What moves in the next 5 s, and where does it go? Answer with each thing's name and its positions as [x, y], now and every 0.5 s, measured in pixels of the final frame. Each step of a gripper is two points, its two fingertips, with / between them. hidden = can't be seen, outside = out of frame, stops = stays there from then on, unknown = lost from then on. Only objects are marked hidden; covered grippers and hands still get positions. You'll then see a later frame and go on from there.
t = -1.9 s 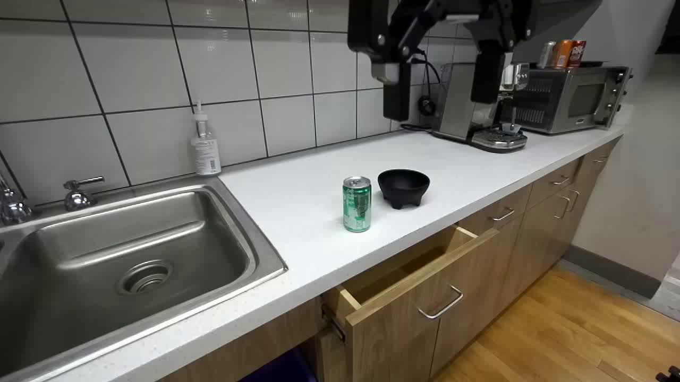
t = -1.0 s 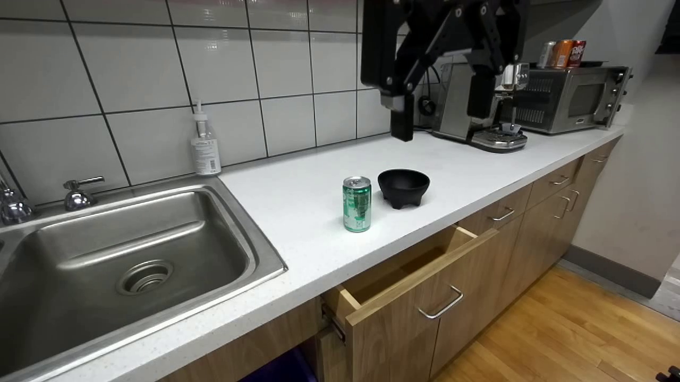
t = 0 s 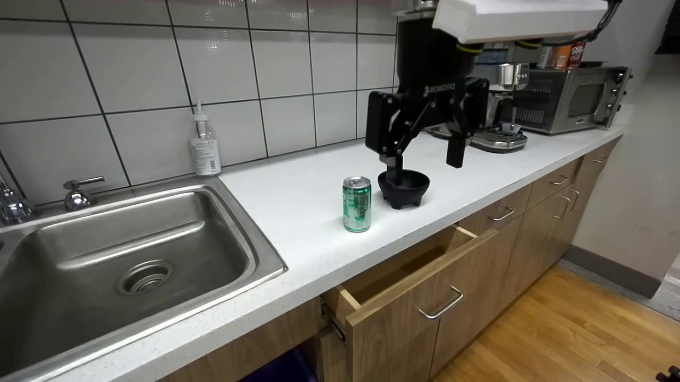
gripper: [449, 164]/[396, 181] [448, 166]/[396, 183] [449, 171]/[397, 190] [443, 199]/[401, 223] [431, 210]/[398, 235] [426, 221]/[396, 246] [426, 235]/[398, 260] [426, 244]/[400, 269] [423, 250]/[396, 274] [418, 254]/[391, 278] [415, 257]/[389, 281]

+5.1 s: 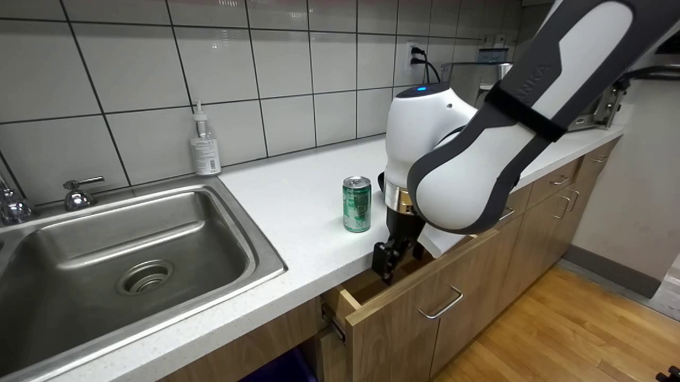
wooden drawer with metal handle: [399, 284] [399, 284] [400, 285] [403, 287] [410, 293] [420, 299] [430, 307] [439, 313] [444, 316] stops
gripper: [415, 258]/[389, 282] [416, 261]/[388, 284] [418, 264]/[389, 285] [426, 269]/[395, 291] [436, 277]/[405, 300] [449, 290]/[416, 315] [458, 310]/[421, 337] [473, 323]/[435, 350] [483, 326]/[445, 355] [491, 297]/[450, 322] [497, 255]/[456, 274]

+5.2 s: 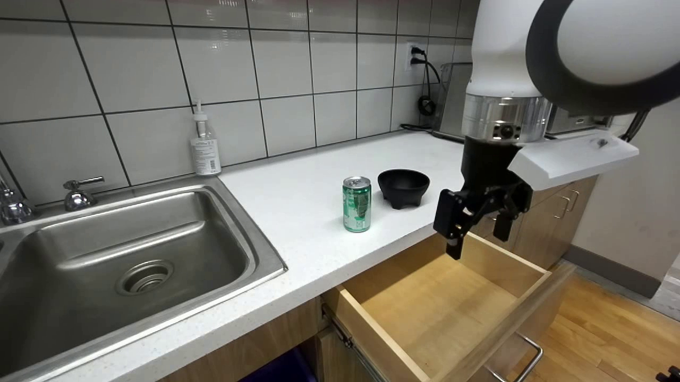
gripper: [496, 237]/[455, 256] [496, 232]/[455, 250] [496, 232]/[455, 250] [496, 232]/[455, 250] [491, 217]/[449, 231] [469, 200]/[428, 214] [445, 181]/[406, 194] [424, 169]/[385, 180] [416, 169]/[377, 179] [416, 169]/[377, 179] [409, 168]/[371, 179]

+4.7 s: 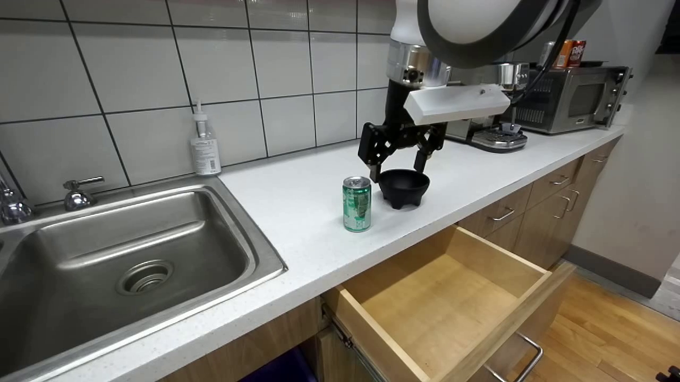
green soda can: [357, 204] [357, 204] [357, 204] [357, 204] [357, 204] [357, 204] [357, 204] [357, 204] [362, 201] [364, 198] [372, 182]
gripper: [416, 169]/[376, 180] [405, 168]/[367, 180] [391, 168]/[355, 180] [379, 171]/[343, 184] [377, 174]/[342, 186] [376, 183]/[342, 195] [373, 188]/[340, 202] [376, 192]/[344, 207] [373, 196]/[351, 206] [373, 193]/[352, 203] [382, 177]/[360, 185]

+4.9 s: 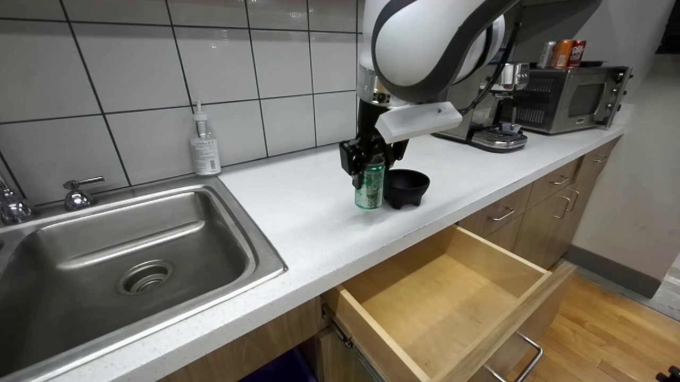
green soda can: [370, 181] [390, 182] [408, 194] [423, 213] [428, 228] [432, 242] [427, 258] [422, 274] [423, 288] [425, 304] [423, 308]
gripper: [380, 178]/[358, 186] [399, 177]/[376, 186] [418, 188]/[395, 198] [431, 206]/[411, 219] [436, 219]/[417, 233] [439, 233]/[419, 247] [435, 247]/[415, 262] [430, 263]/[411, 279] [430, 276]/[412, 293] [431, 291]/[413, 309] [430, 301]/[411, 319]

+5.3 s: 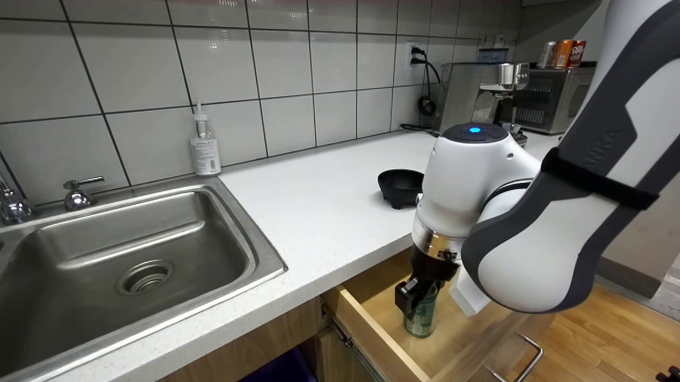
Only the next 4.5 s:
gripper: [428, 297]/[409, 314] [427, 290]/[408, 306] [430, 285]/[405, 307] [432, 278]/[403, 301] [429, 267]/[399, 289] [428, 258]/[398, 279] [441, 253]/[409, 274] [461, 244]/[427, 266] [478, 236]/[446, 260] [483, 233]/[455, 257]

